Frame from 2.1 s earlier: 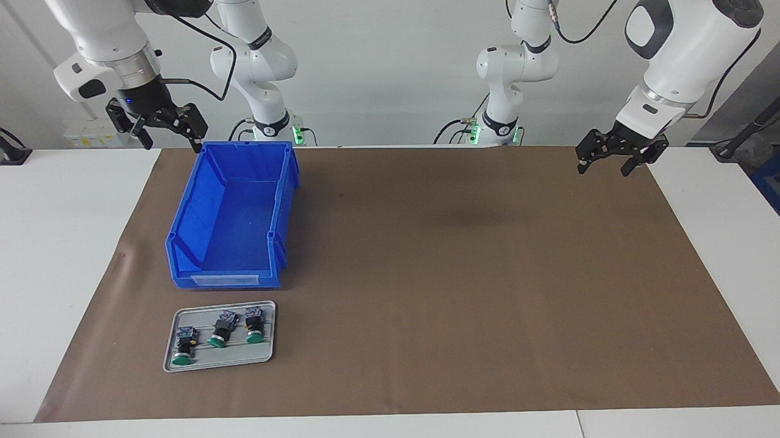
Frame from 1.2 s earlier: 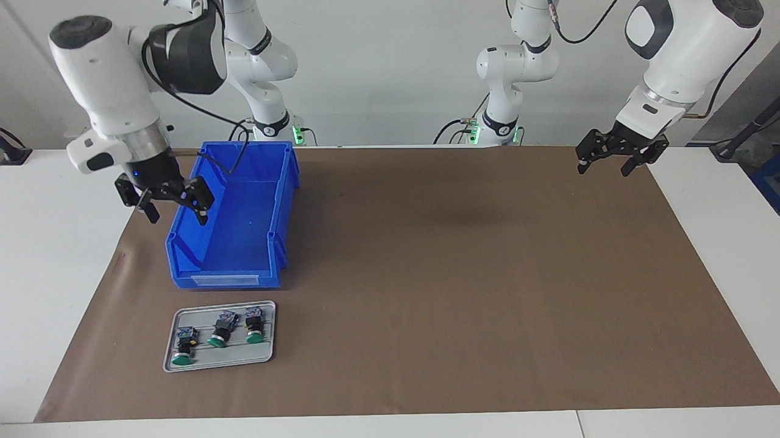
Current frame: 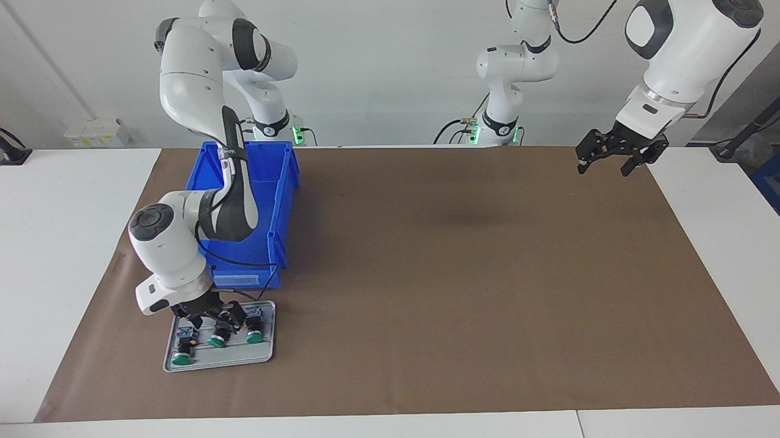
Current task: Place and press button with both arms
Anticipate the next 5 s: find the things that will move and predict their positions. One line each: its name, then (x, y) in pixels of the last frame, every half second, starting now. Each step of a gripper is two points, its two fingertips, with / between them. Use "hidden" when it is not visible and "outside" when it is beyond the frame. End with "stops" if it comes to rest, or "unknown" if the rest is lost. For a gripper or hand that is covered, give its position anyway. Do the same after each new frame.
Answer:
green push button: (223, 328) (212, 326) (202, 323) (204, 316) (272, 281) (350, 257) (424, 244) (450, 248) (447, 253) stops
robot's right gripper: (201, 326)/(236, 331) (211, 323)/(240, 328) (215, 326)/(230, 329) (197, 302)/(211, 309) (273, 269)/(280, 282) (370, 242)/(372, 255) (439, 240)/(441, 252) (459, 245)/(462, 256) (455, 250)/(458, 260) (452, 241)/(459, 263) (411, 239)/(427, 261)

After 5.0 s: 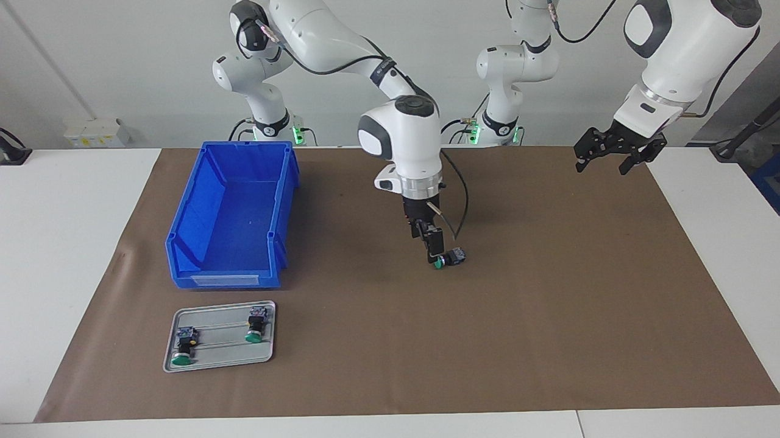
green push button: (448, 258) (448, 258) (448, 258) (448, 258) (448, 258) (448, 259) (447, 262) (456, 262) (477, 257) (477, 240) (471, 233)
robot's left gripper: (582, 168)/(622, 170) (554, 175)/(592, 186) (501, 195)/(532, 213) (471, 229)/(492, 252) (440, 250)/(454, 274) (433, 253)/(447, 275) (436, 262)/(444, 273) (445, 263)/(454, 275) (468, 256)/(475, 269) (470, 234)/(476, 248) (462, 219)/(468, 231)
robot's right gripper: (415, 239)/(431, 261) (321, 241)/(348, 261) (200, 221)/(241, 233) (151, 156)/(196, 165) (158, 151)/(203, 155) stops

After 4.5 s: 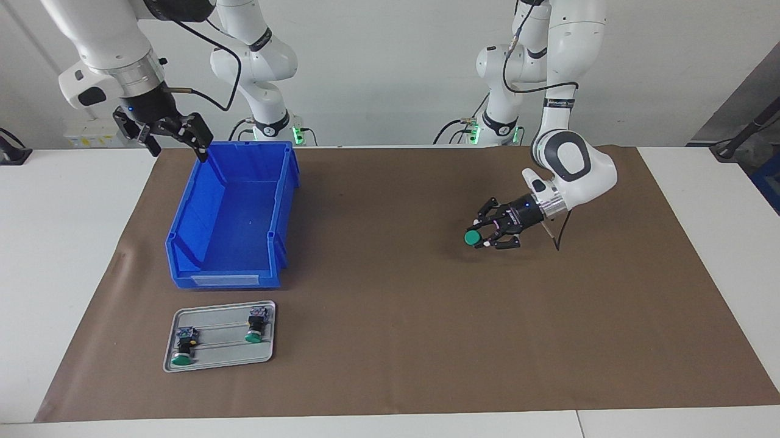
green push button: (477, 238) (470, 233) (463, 227) (457, 221) stops
robot's left gripper: (469, 232)/(475, 246) (461, 218)/(467, 231) (453, 214)/(459, 226) (461, 208)/(475, 233) (500, 201)/(508, 221) (545, 205)/(545, 207) (550, 199)/(550, 199) (528, 206)/(528, 206) (467, 213)/(467, 213) (463, 218)/(464, 219) (463, 218)/(463, 218)

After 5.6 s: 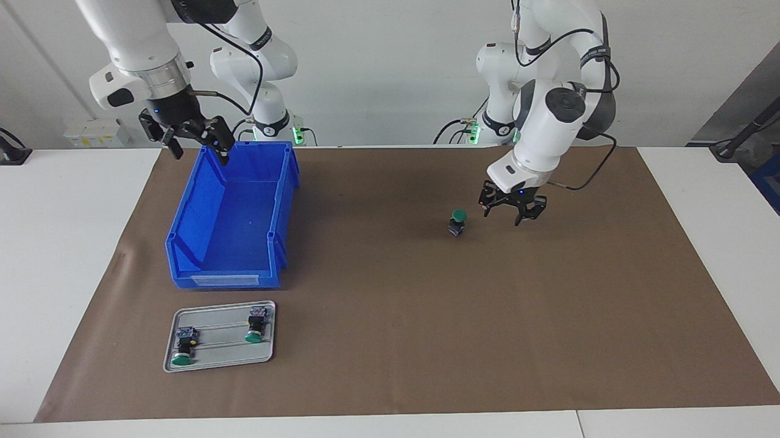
green push button: (457, 221) (457, 221) (457, 221) (457, 222) (456, 223) (454, 224) (426, 225) (342, 224) (257, 224) (236, 234) (239, 240)
robot's left gripper: (488, 215)/(515, 222) (564, 196)/(603, 201) (580, 171)/(621, 176) (574, 170)/(614, 174) (576, 169)/(617, 173) (576, 169)/(617, 173) (584, 165)/(625, 167) stops
robot's right gripper: (181, 156)/(224, 163) (325, 186)/(360, 198) (417, 199)/(446, 213) (445, 211)/(473, 223) (444, 218)/(471, 229) (447, 221)/(466, 229) (439, 226)/(452, 231) (356, 212)/(373, 217) (241, 217)/(258, 218) (229, 239)/(244, 239) (234, 242)/(249, 243)

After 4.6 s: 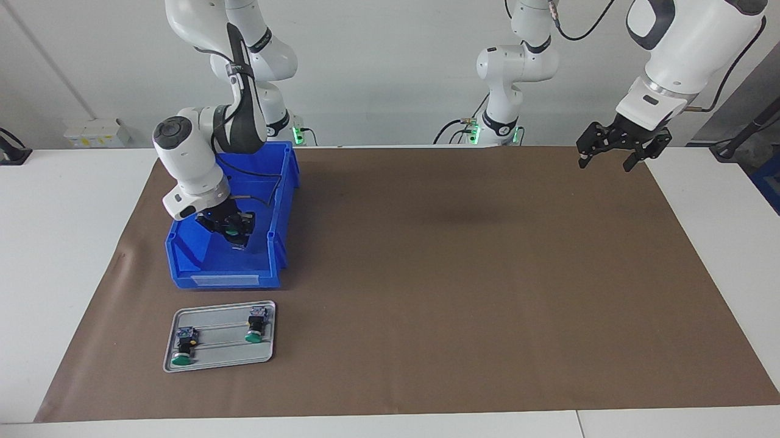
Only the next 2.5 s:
robot's right gripper: (231, 239)/(247, 240) (233, 243)/(249, 243) (219, 239)/(253, 241) (180, 188)/(220, 191) (150, 150)/(196, 155) (158, 153)/(202, 158)

